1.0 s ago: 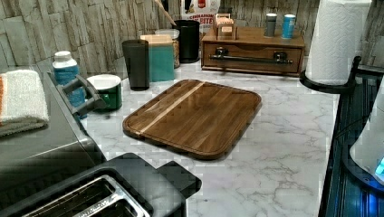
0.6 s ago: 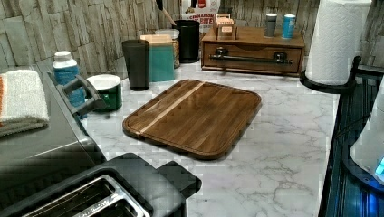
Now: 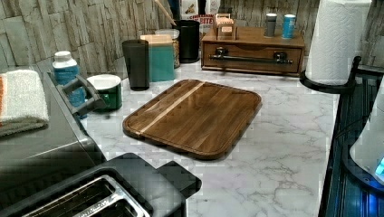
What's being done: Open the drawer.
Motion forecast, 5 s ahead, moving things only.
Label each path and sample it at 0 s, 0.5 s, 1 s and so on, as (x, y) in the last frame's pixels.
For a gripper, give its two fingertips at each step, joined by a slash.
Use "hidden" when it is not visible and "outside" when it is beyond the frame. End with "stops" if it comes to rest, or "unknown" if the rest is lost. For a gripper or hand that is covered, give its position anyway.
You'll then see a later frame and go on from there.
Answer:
black robot gripper: (176, 20)/(179, 14) (200, 27)/(201, 20) (216, 27)/(218, 20) (233, 31)/(236, 23) (240, 37)/(242, 29) (236, 46)/(239, 36) (236, 58)/(240, 46) (237, 63)/(241, 52) (241, 70)/(244, 58) (245, 74)/(247, 63) (244, 77)/(245, 70)

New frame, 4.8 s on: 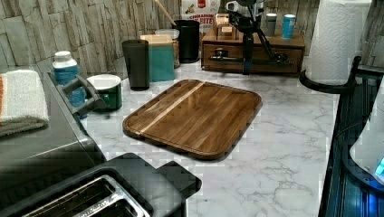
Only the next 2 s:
wooden drawer with metal handle: (251, 58) (251, 62) (250, 70) stops
black robot gripper: (246, 75)/(247, 68) (240, 80)/(242, 74) (237, 92)/(239, 86) (234, 96)/(236, 89) (232, 98)/(234, 91)

